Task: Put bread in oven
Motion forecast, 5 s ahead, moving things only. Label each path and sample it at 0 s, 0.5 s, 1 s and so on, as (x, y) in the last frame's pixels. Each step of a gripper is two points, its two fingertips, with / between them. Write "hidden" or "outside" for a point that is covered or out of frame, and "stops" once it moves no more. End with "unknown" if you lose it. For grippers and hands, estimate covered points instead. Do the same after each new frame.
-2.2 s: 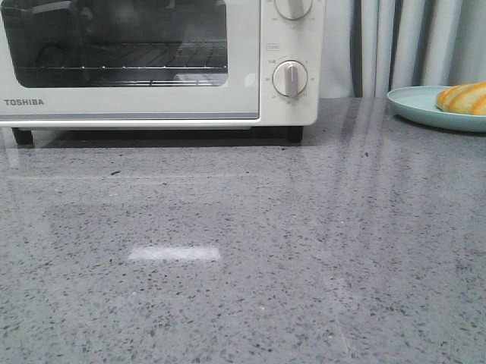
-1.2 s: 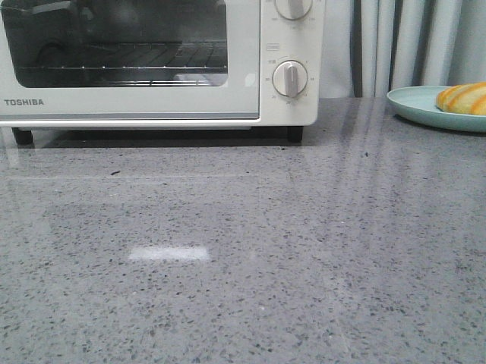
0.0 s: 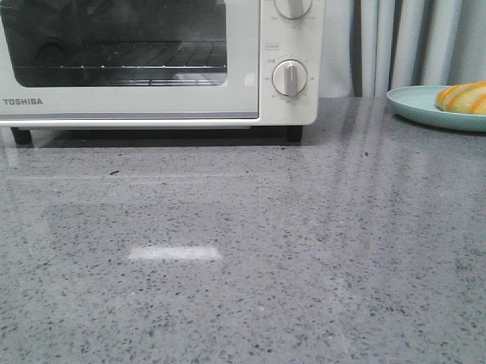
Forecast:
oven door with glass window: (128, 44) (126, 42) (125, 42) (124, 42) (123, 41) (122, 41) (119, 116) (119, 143) (120, 149) stops
left gripper: outside outside outside outside outside outside (91, 145)/(78, 167) (68, 93)/(57, 116) (49, 52)/(40, 74) outside outside

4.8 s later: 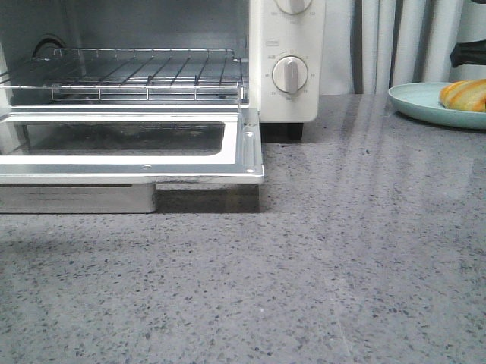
croissant bread: (475, 96) hidden hidden hidden (102, 42) (103, 51) stops
right gripper: (480, 89)/(484, 103) outside outside outside (121, 47)/(141, 42) (99, 51)/(165, 43) outside outside outside outside outside

